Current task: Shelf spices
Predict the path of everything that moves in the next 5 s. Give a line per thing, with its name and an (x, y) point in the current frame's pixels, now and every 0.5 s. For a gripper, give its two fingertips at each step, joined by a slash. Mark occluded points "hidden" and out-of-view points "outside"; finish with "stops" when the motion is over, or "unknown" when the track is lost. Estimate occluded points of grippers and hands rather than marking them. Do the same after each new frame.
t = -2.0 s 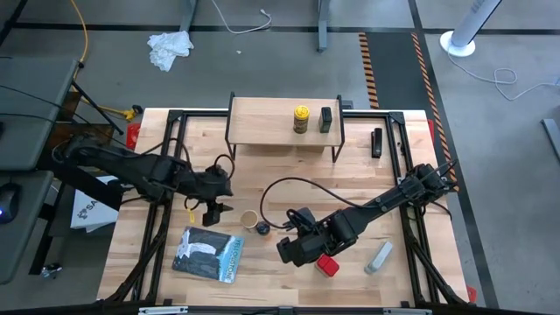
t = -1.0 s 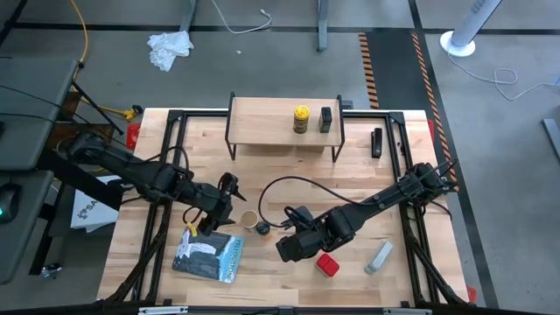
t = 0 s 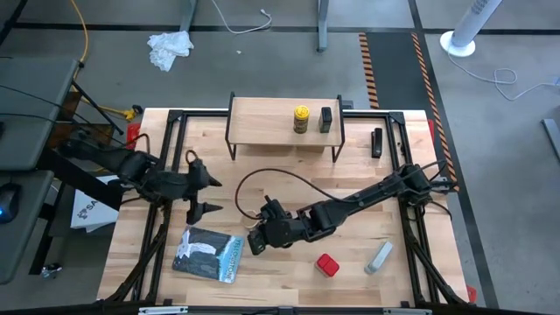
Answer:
black-lidded spice jar: hidden hidden (269, 227) hidden hidden hidden (277, 220) hidden hidden hidden (281, 219)
robot's left gripper: (221, 186)/(222, 208) (220, 185)/(224, 204) (222, 188)/(227, 208) (222, 189)/(227, 209) (222, 188)/(227, 208) (222, 188)/(228, 207) (222, 186)/(228, 206) (222, 186)/(228, 206) (222, 189)/(227, 210) (219, 196)/(223, 218) (222, 205)/(225, 226)
robot's right gripper: (251, 232)/(251, 232) (254, 238)/(254, 238) (266, 236)/(266, 236) (266, 242)/(266, 242) (258, 234)/(258, 234) (289, 224)/(289, 224) (266, 237)/(266, 237) (276, 230)/(276, 230) (288, 246)/(288, 246) (293, 251)/(293, 251) (297, 247)/(297, 247)

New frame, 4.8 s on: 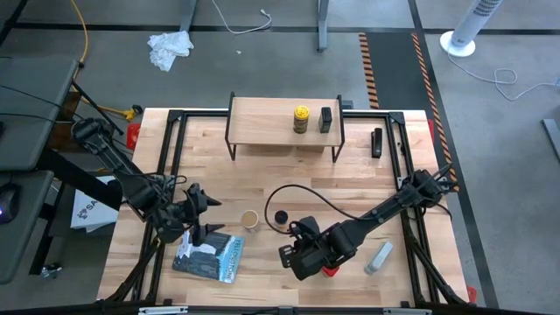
robot's left gripper: (221, 205)/(224, 225) (223, 203)/(227, 224) (233, 187)/(234, 207) (231, 189)/(234, 208) (235, 192)/(238, 213) (238, 195)/(242, 216) (239, 199)/(242, 220) (243, 207)/(241, 228) (252, 210)/(248, 231) (254, 209)/(250, 228) (253, 183)/(251, 200)
robot's right gripper: (296, 247)/(296, 247) (294, 247)/(294, 247) (275, 240)/(275, 240) (285, 231)/(286, 230) (304, 272)/(312, 256) (330, 267)/(348, 258) (314, 266)/(330, 254) (299, 255)/(315, 242) (304, 261)/(319, 249) (304, 260)/(319, 247) (311, 260)/(326, 246)

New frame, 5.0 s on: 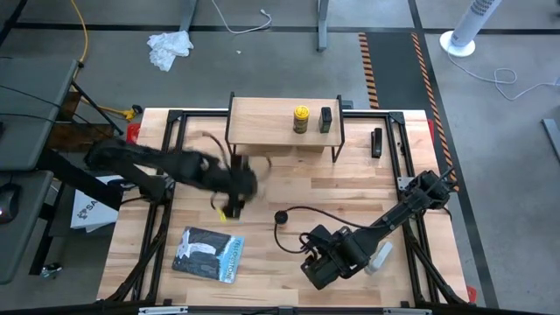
tan-topped spice jar: hidden (269, 127) hidden hidden (281, 124) (281, 123) (281, 123) (281, 123) (281, 119) stops
robot's left gripper: (253, 183)/(251, 200) (265, 113)/(266, 131) (277, 115)/(278, 132) (278, 108)/(281, 126) (277, 84)/(280, 105) (281, 117)/(281, 117) (281, 139)/(281, 139) (281, 136)/(281, 136) (281, 133)/(281, 133) (245, 180)/(245, 182) (244, 208)/(237, 226)
robot's right gripper: (311, 260)/(326, 246) (317, 267)/(333, 255) (308, 262)/(325, 252) (306, 260)/(323, 250) (306, 259)/(323, 249) (308, 256)/(325, 246) (308, 252)/(326, 242) (307, 246)/(324, 237) (306, 246)/(323, 237) (318, 275)/(330, 258) (314, 274)/(324, 255)

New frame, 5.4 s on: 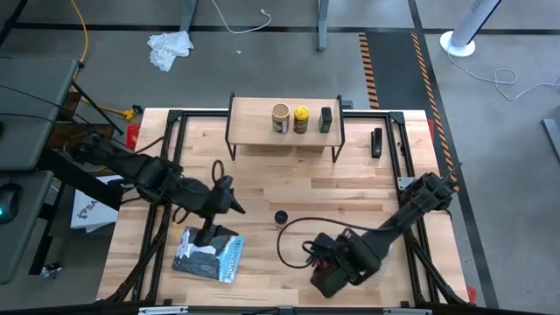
red-lidded spice tin: (327, 265) (327, 265) (327, 265) hidden hidden hidden hidden (262, 127) (264, 128) (268, 129) (270, 130)
robot's left gripper: (244, 213)/(238, 234) (264, 208)/(258, 227) (264, 197)/(262, 217) (266, 195)/(264, 214) (265, 195)/(264, 214) (246, 193)/(246, 211) (190, 123)/(196, 136) (190, 125)/(195, 141) (191, 121)/(198, 135) (190, 118)/(198, 131) (189, 116)/(198, 130)
robot's right gripper: (319, 269)/(331, 251) (331, 284)/(347, 269) (327, 280)/(342, 265) (324, 270)/(339, 255) (320, 275)/(334, 260) (319, 266)/(327, 257) (295, 218)/(303, 206) (254, 135)/(263, 128) (258, 130)/(266, 123) (259, 125)/(271, 113) (249, 130)/(258, 116)

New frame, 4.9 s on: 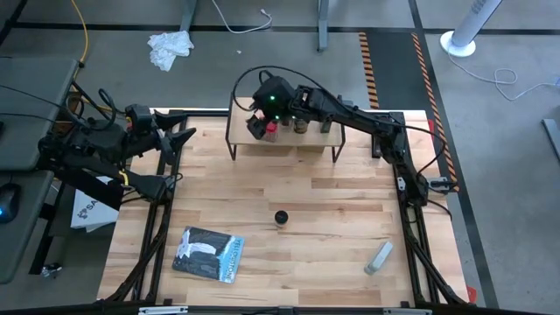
red-lidded spice tin: (270, 130) (267, 129) (265, 129) (263, 128) hidden (263, 124) (262, 124) (261, 123) stops
robot's left gripper: (189, 116)/(198, 129) (194, 117)/(203, 129) (215, 132)/(215, 132) (219, 142)/(219, 142) (217, 139)/(217, 139) (215, 138)/(215, 138) (215, 137)/(215, 137) (214, 137)/(214, 137) stops
robot's right gripper: (247, 122)/(258, 110) (276, 142)/(277, 141) (278, 137)/(278, 137) (273, 137)/(273, 137) (258, 126)/(258, 126) (259, 150)/(259, 150) (270, 139)/(270, 139) (261, 133)/(261, 133) (244, 132)/(244, 132) (269, 136)/(269, 136) (262, 132)/(262, 132)

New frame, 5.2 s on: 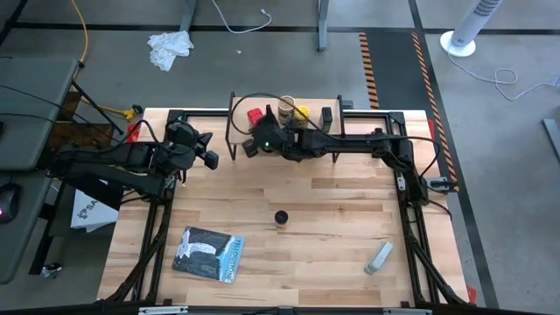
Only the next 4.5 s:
red-lidded spice tin: (257, 121) (257, 120) (256, 118) (255, 117) (261, 117) (266, 116) stops
robot's left gripper: (212, 133)/(212, 133) (211, 132)/(211, 132) (211, 132)/(211, 132) (226, 106)/(226, 106) (248, 114)/(248, 114) (253, 114)/(253, 114) (228, 165)/(228, 166) (217, 156)/(221, 168) (215, 155)/(219, 169) (215, 156)/(217, 171)
robot's right gripper: (258, 128)/(258, 128) (242, 123)/(242, 123) (243, 111)/(243, 111) (259, 82)/(259, 82) (309, 79)/(309, 79) (308, 83)/(308, 83) (301, 178)/(302, 174) (274, 216)/(275, 198) (273, 227)/(280, 211) (272, 224)/(279, 208)

